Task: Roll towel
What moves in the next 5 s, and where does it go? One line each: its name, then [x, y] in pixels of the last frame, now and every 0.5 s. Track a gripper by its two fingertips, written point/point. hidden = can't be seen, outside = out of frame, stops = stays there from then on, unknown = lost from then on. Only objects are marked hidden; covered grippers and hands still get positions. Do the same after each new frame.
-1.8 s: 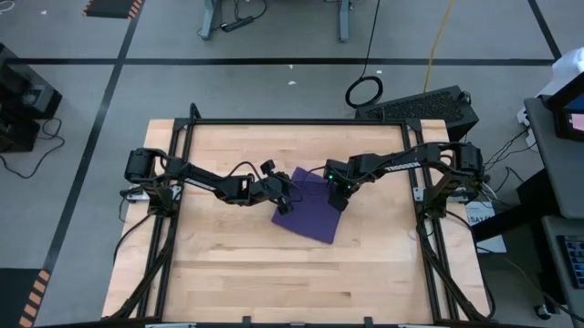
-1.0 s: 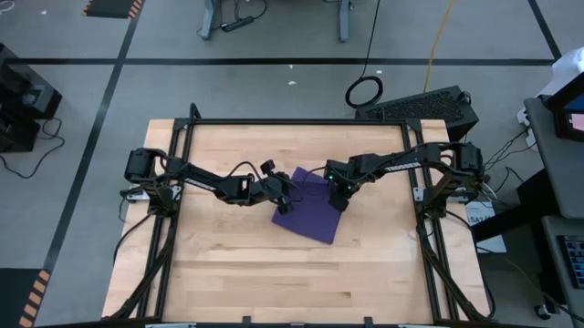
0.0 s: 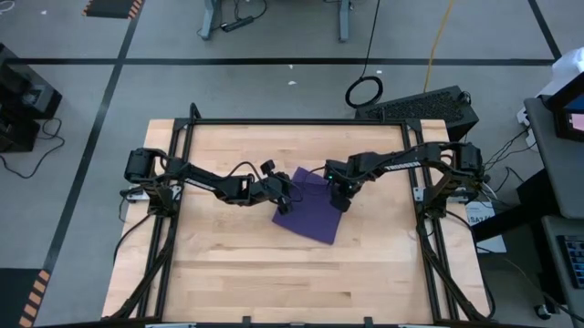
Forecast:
robot's left gripper: [294, 182]/[294, 183] [297, 181]/[297, 182] [297, 178]/[297, 179] [298, 177]/[298, 178] [293, 167]/[299, 177] [293, 167]/[300, 179] [297, 177]/[303, 189] [297, 202]/[300, 215] [295, 215]/[295, 220] [284, 217]/[284, 218] [290, 224]/[290, 225]
robot's right gripper: [345, 192]/[345, 192] [348, 195]/[348, 195] [351, 195]/[351, 195] [353, 195]/[353, 195] [352, 195]/[353, 195] [354, 195]/[354, 195] [357, 193]/[361, 187] [318, 207]/[321, 200] [313, 221]/[314, 218] [312, 224]/[312, 224] [307, 228]/[307, 228]

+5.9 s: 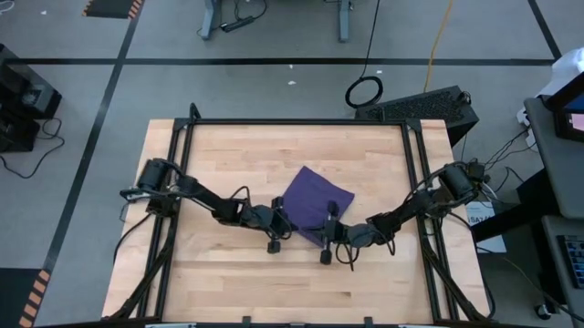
purple towel: [314, 206] [310, 209] [308, 210] [307, 213] [304, 217] [299, 222] [296, 223] [294, 224] [290, 226] stops
robot's left gripper: [297, 230]/[297, 231] [290, 237]/[290, 237] [295, 226]/[295, 227] [295, 198]/[295, 199] [284, 204]/[284, 205] [275, 211]/[275, 212] [280, 205]/[280, 206] [272, 210]/[272, 211] [268, 218]/[269, 219] [274, 225]/[275, 228] [283, 249]/[284, 265]
robot's right gripper: [302, 228]/[302, 228] [305, 231]/[305, 231] [304, 230]/[304, 229] [304, 231]/[304, 231] [302, 228]/[302, 228] [311, 232]/[311, 232] [302, 228]/[302, 228] [305, 227]/[305, 227] [305, 239]/[305, 239] [320, 258]/[320, 258] [325, 268]/[325, 268]

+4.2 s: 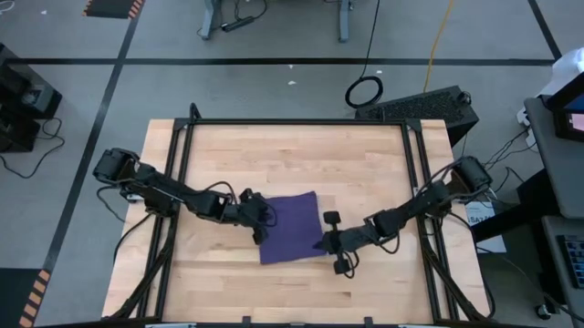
robot's left gripper: [272, 217]/[272, 217] [279, 236]/[281, 245] [289, 260]/[290, 277] [299, 253]/[300, 269] [302, 254]/[302, 261] [298, 255]/[298, 255] [298, 256]/[298, 256] [297, 257]/[297, 257] [298, 257]/[298, 257] [291, 252]/[292, 257] [267, 248]/[267, 262]
robot's right gripper: [313, 247]/[313, 247] [323, 262]/[323, 262] [328, 274]/[328, 273] [324, 264]/[324, 256] [322, 261]/[322, 253] [321, 261]/[321, 254] [323, 265]/[322, 257] [320, 266]/[318, 253] [316, 260]/[316, 250] [316, 253]/[316, 253] [314, 257]/[314, 257]

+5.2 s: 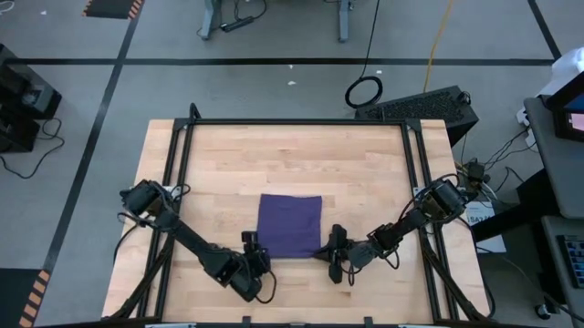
robot's left gripper: [267, 249]/[267, 259] [270, 249]/[270, 249] [270, 255]/[270, 255] [271, 256]/[271, 256] [273, 252]/[273, 253] [271, 247]/[273, 259] [291, 257]/[291, 269] [300, 252]/[299, 258] [302, 255]/[302, 256] stops
robot's right gripper: [313, 257]/[313, 257] [315, 266]/[315, 262] [324, 273]/[324, 256] [319, 266]/[319, 253] [316, 260]/[316, 254] [315, 262]/[316, 261] [312, 257]/[312, 257] [311, 257]/[311, 256] [317, 269]/[316, 261] [321, 276]/[321, 262] [318, 267]/[319, 256]

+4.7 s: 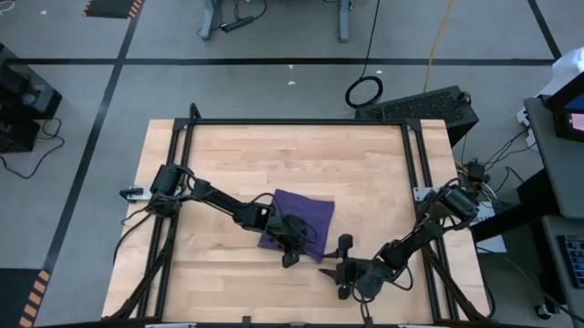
purple towel: [297, 226] [297, 226] [299, 225] [298, 225] [297, 229] [296, 240] [296, 239] [297, 239] [297, 240] [296, 237] [295, 236]
robot's left gripper: [303, 253]/[303, 253] [303, 254]/[303, 254] [303, 250]/[304, 252] [276, 251]/[276, 262] [265, 252]/[265, 253] [267, 267]/[267, 267] [269, 260]/[269, 260] [270, 260]/[270, 260] [266, 254]/[267, 262] [288, 264]/[287, 277] [290, 261]/[290, 267]
robot's right gripper: [319, 270]/[319, 258] [316, 265]/[316, 255] [316, 257]/[317, 256] [318, 256]/[318, 256] [318, 260]/[318, 260] [325, 281]/[324, 274] [312, 279]/[312, 266] [308, 270]/[308, 267] [310, 270]/[310, 270] [307, 263]/[307, 263] [305, 262]/[305, 262]

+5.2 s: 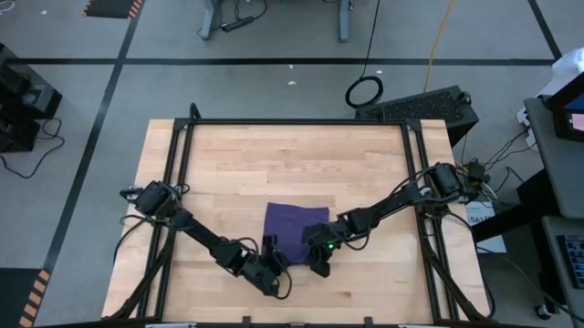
robot's right gripper: [305, 264]/[305, 263] [315, 270]/[314, 261] [318, 285]/[316, 271] [314, 276]/[315, 263] [312, 267]/[313, 263] [311, 267]/[311, 267] [301, 269]/[301, 269] [300, 268]/[300, 268] [300, 269]/[300, 269] [305, 279]/[305, 274] [315, 287]/[315, 272]

